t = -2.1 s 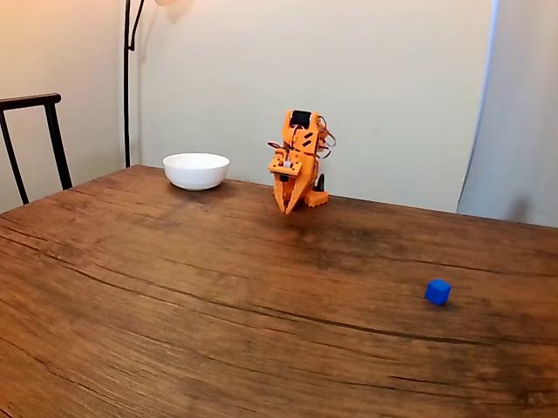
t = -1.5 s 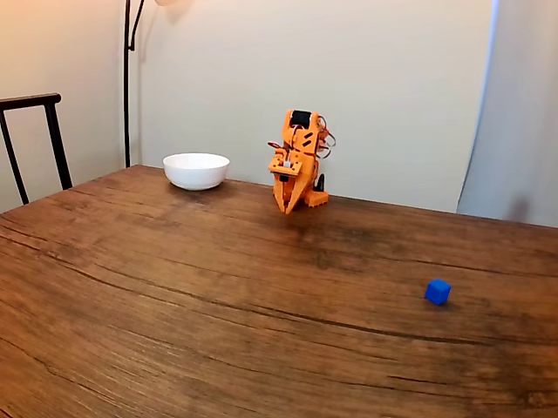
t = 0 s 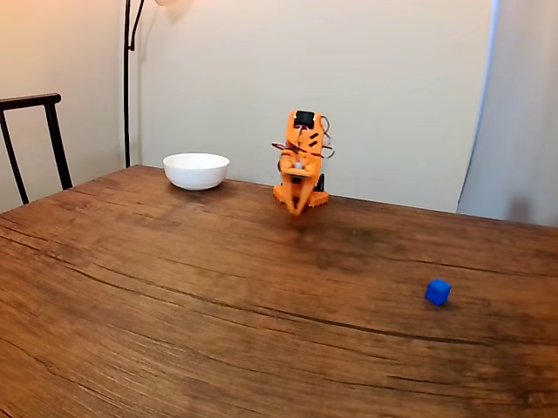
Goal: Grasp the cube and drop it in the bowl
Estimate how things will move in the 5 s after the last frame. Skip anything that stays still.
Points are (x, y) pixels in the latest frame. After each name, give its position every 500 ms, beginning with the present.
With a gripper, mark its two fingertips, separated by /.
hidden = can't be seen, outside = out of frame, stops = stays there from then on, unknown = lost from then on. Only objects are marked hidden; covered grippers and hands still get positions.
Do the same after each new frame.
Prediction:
gripper: (295, 208)/(295, 208) (351, 186)/(351, 186) (373, 158)/(373, 158) (382, 139)/(382, 139) (418, 168)/(418, 168) (445, 196)/(445, 196) (468, 226)/(468, 226) (479, 247)/(459, 255) (481, 260)/(448, 277) (477, 273)/(446, 288) (474, 277)/(455, 286)

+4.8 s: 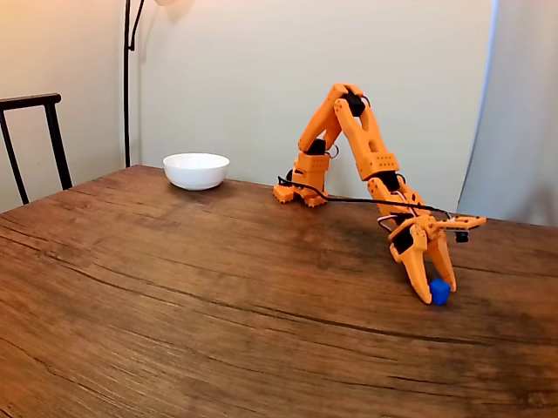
blue cube: (439, 292) (441, 291) (447, 282) (464, 239) (420, 175) (356, 132) (284, 114) (239, 113) (219, 120) (208, 135) (208, 152)
gripper: (477, 275)/(454, 287) (473, 277)/(460, 283) (475, 275)/(466, 279) (496, 218)/(485, 223) (443, 149)/(429, 154) (371, 106)/(356, 111) (283, 90)/(272, 95) (232, 101)/(229, 104) (205, 100)/(206, 103) (198, 124)/(202, 127) (197, 140)/(201, 142)

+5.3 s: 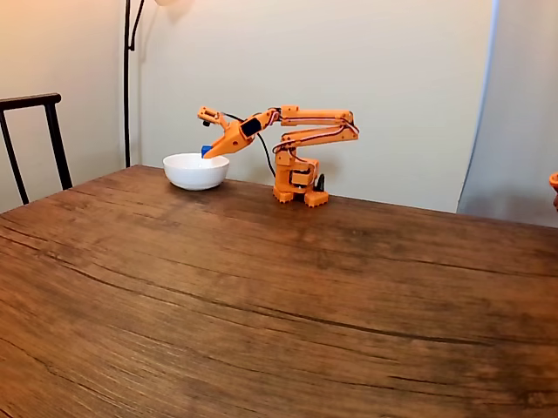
gripper: (197, 139)/(201, 141) (192, 141)/(199, 145) (203, 134)/(204, 138) (248, 131)/(248, 131) (265, 140)/(265, 140) (276, 154)/(276, 154) (271, 171)/(271, 171) (279, 203)/(279, 203) (282, 208)/(282, 208) stops

